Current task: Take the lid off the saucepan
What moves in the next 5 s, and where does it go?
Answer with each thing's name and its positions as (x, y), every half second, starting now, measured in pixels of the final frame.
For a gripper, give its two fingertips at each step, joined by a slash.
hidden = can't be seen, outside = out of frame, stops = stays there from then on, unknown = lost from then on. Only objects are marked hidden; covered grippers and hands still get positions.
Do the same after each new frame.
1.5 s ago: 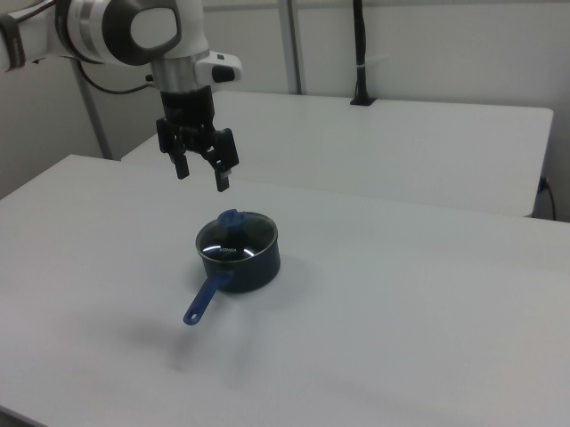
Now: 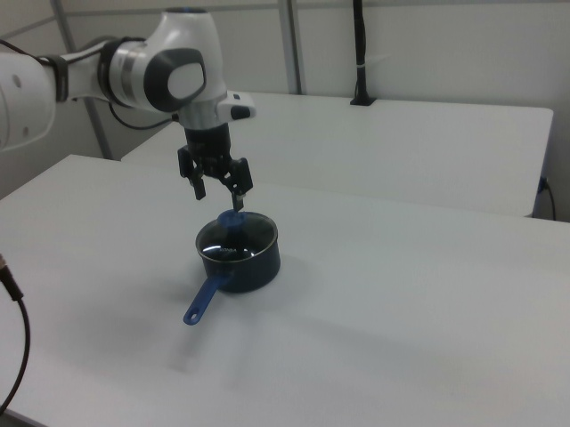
glass lid with blue knob: (237, 235) (237, 235) (236, 235) (235, 234) (242, 233) (253, 231) (274, 241) (320, 280) (355, 311) (358, 316) (358, 317)
gripper: (238, 209)/(203, 199) (242, 219)/(211, 208) (243, 223)/(214, 212) (243, 223)/(221, 215) (243, 223)/(223, 216) (246, 214)/(225, 207) (289, 222)/(266, 215) (348, 271)/(320, 263) (368, 299)/(341, 290) (373, 300)/(345, 293) (378, 310)/(340, 299)

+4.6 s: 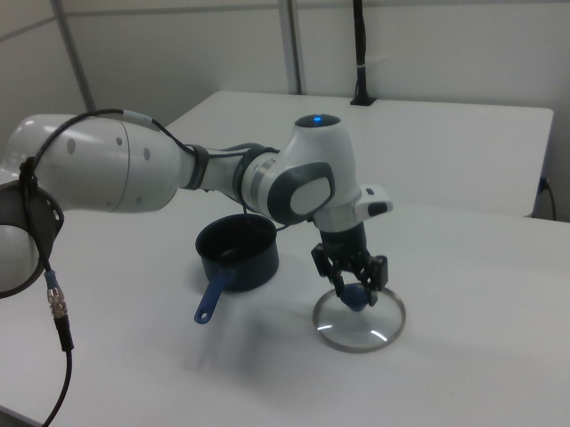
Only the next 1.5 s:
gripper: (373, 301)/(344, 294) (379, 301)/(339, 290) (279, 212)/(242, 201) (206, 188)/(168, 181)

